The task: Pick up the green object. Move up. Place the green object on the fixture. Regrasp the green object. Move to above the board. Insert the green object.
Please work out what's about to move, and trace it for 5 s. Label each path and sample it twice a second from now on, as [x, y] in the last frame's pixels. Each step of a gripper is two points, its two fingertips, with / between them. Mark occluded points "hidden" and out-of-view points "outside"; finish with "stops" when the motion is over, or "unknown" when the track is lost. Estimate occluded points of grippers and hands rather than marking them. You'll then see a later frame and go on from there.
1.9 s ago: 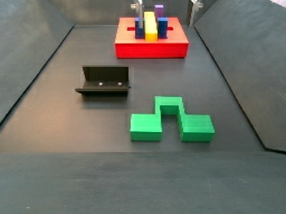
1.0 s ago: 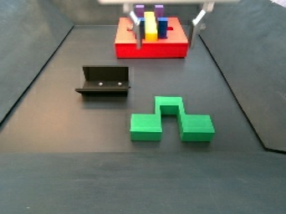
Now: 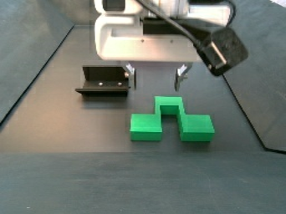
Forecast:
green arch-shaped block: [172, 121] [172, 121] [172, 122] [172, 122] [172, 123] [172, 123] [172, 123] [172, 123] [175, 125] [179, 125] [180, 126]
gripper: [134, 87]/[173, 89] [144, 98]/[180, 99] [153, 102]/[189, 103] [156, 106]/[191, 108] [157, 107]/[192, 110] [157, 107]/[192, 110] [158, 107]/[193, 110] [159, 107]/[194, 111] [168, 108]/[184, 110] stops

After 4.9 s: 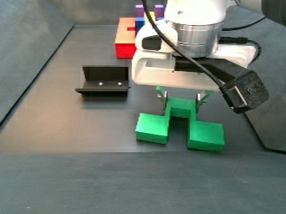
green arch-shaped block: [180, 126] [180, 125] [184, 110] [169, 105] [158, 98] [148, 90] [136, 79] [132, 76] [126, 67] [116, 57] [109, 52]
gripper: [170, 107]/[186, 109] [169, 106]/[185, 108] [171, 90]/[189, 92] [160, 84]/[178, 87] [150, 76]/[167, 79] [137, 71]/[155, 71] [124, 60]/[142, 58] [119, 54]/[137, 54] [116, 48]/[134, 48] [106, 37]/[122, 36] [100, 34]/[116, 34]

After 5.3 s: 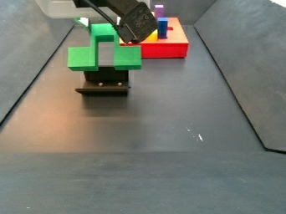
green arch-shaped block: [105, 50] [96, 46] [94, 49] [97, 52] [103, 54] [104, 56] [105, 58] [105, 63] [103, 68] [102, 70] [103, 71]
gripper: [96, 32]/[112, 32] [93, 27]/[109, 31] [92, 32]/[107, 35] [95, 34]/[109, 37] [99, 38]/[113, 40] [98, 39]/[113, 40] [99, 40]/[113, 41] [101, 47]/[115, 49] [95, 50]/[110, 51] [97, 53]/[112, 54] [89, 52]/[120, 54]

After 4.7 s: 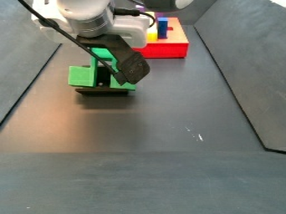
gripper: [97, 52]/[112, 54] [86, 49]/[119, 51] [76, 25]/[114, 27] [74, 17]/[114, 17] [76, 26]/[113, 23] [77, 34]/[113, 28] [76, 33]/[112, 25] [77, 22]/[113, 19] [83, 7]/[120, 15] [84, 11]/[119, 16] [81, 15]/[116, 17]

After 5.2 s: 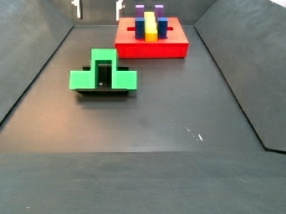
gripper: [80, 17]/[115, 20] [78, 22]/[112, 28] [81, 32]/[115, 37] [82, 39]/[116, 41] [88, 49]/[120, 50] [93, 57]/[124, 58] [93, 58]/[124, 59] [99, 59]/[119, 59] [103, 59]/[117, 59] [103, 58]/[117, 59] [100, 57]/[115, 58]

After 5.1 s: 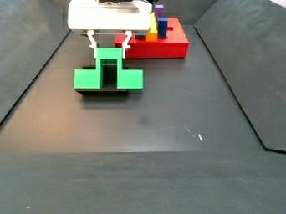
green arch-shaped block: [109, 71] [96, 8] hidden hidden hidden hidden hidden hidden hidden [141, 0] [146, 0]
gripper: [101, 57]/[116, 57] outside outside outside outside outside outside outside outside outside outside

